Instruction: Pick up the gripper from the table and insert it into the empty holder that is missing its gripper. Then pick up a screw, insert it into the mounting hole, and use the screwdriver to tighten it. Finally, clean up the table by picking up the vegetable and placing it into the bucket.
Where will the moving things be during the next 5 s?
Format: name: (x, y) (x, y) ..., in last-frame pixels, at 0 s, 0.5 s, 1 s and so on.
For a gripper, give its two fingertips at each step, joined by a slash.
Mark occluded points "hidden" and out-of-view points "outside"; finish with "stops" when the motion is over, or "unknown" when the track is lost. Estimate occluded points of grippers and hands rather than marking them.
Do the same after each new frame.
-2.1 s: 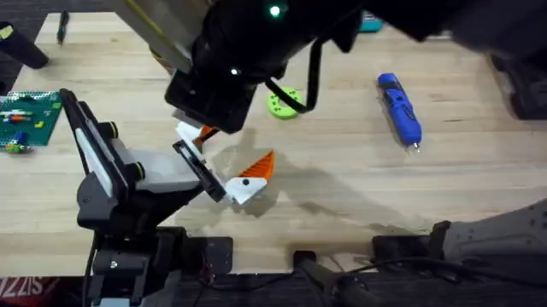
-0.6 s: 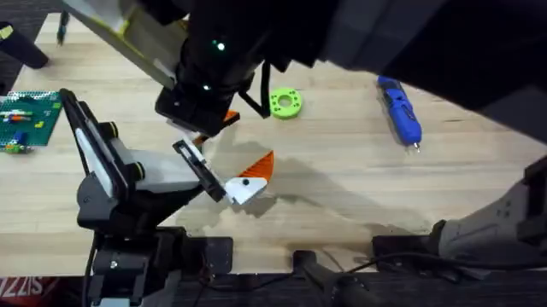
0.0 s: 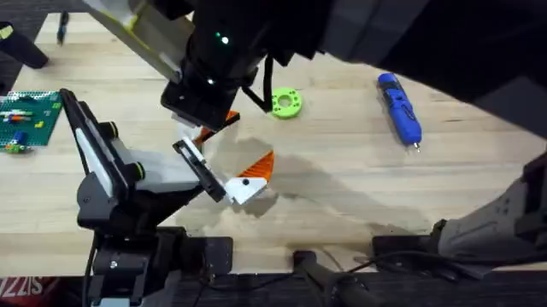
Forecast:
small black screw: hidden hidden hidden hidden hidden hidden hidden hidden hidden (201, 128) (209, 137)
robot's left gripper: (237, 117)/(269, 152) (237, 117)/(269, 152) (237, 117)/(269, 152) (237, 117)/(269, 152) (237, 117)/(269, 152) (237, 117)/(269, 152) (237, 117)/(269, 151) (237, 117)/(269, 151) (237, 117)/(269, 151) (237, 117)/(269, 151) (252, 133)/(252, 133)
robot's right gripper: (186, 108)/(186, 108) (187, 113)/(187, 113) (184, 115)/(184, 115) (184, 115)/(184, 115) (184, 115)/(184, 115) (186, 118)/(186, 118) (189, 123)/(189, 123) (185, 132)/(200, 101) (205, 121)/(235, 66) (274, 78)/(321, 28) (373, 88)/(429, 64)

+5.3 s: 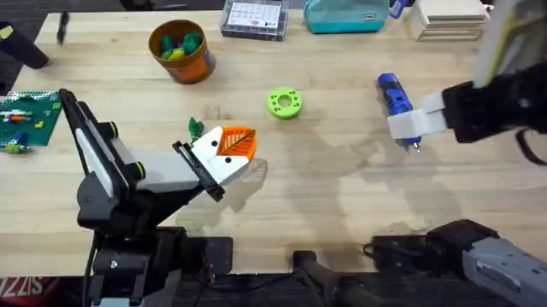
blue electric screwdriver: (400, 111) (400, 111) (400, 111) (400, 111) (400, 110) (401, 112) (441, 68) (402, 60) (358, 55) (308, 55) (258, 55)
robot's right gripper: (393, 123)/(443, 108) (382, 86)/(420, 76) (371, 94)/(401, 82) (374, 103)/(403, 93) (387, 95)/(388, 95) (393, 95)/(393, 95) (434, 42)/(434, 42) outside outside outside (219, 40)/(219, 40)

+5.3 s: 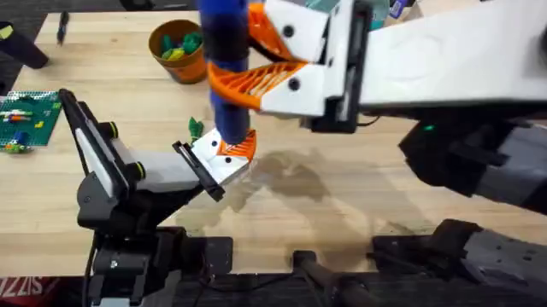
blue electric screwdriver: (227, 55) (200, 62) (177, 65) (175, 56) (172, 46) (209, 43) (274, 43) (315, 49) hidden (333, 53) (333, 53)
small black screw: (214, 142) hidden hidden hidden (214, 141) (214, 141) (214, 141) (214, 141) (212, 139) (191, 125) hidden
robot's left gripper: (252, 133)/(252, 133) (252, 133)/(252, 133) (252, 133)/(252, 133) (252, 133)/(252, 133) (252, 133)/(252, 133) (252, 133)/(252, 133) (252, 133)/(252, 133) (252, 133)/(252, 133) (252, 133)/(252, 133) (234, 114)/(267, 148) (177, 119)/(213, 106)
robot's right gripper: (206, 51)/(206, 51) (158, 63)/(158, 63) (158, 66)/(158, 66) (161, 68)/(161, 68) (158, 65)/(158, 65) outside (250, 14)/(250, 14) (302, 59)/(302, 59) (318, 72)/(313, 51) (316, 87)/(333, 54) (345, 87)/(384, 69)

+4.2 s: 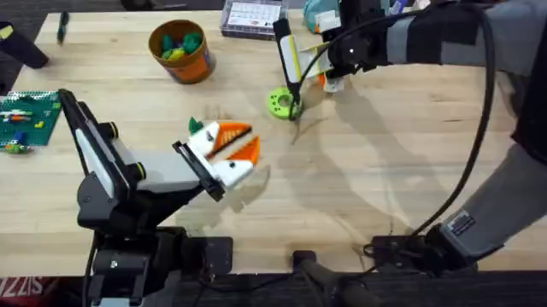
green toy vegetable: (196, 138) (196, 138) (196, 138) (196, 138) (196, 138) (195, 139) (189, 110) (172, 32) (168, 38) stops
small black screw: (209, 136) (179, 117) hidden hidden hidden hidden hidden hidden hidden hidden hidden
robot's left gripper: (249, 129)/(256, 137) (218, 106)/(254, 127) (152, 124)/(197, 103) (131, 104)/(186, 90) (173, 134)/(212, 126) (195, 136)/(199, 136) (191, 102)/(191, 102) (171, 8)/(171, 8) (160, 23)/(160, 23) (151, 38)/(176, 33) (100, 31)/(155, 20)
robot's right gripper: (318, 76)/(313, 40) (323, 86)/(351, 59) (357, 71)/(402, 54) (355, 78)/(398, 64) (355, 72)/(401, 68) (362, 64)/(409, 65) stops

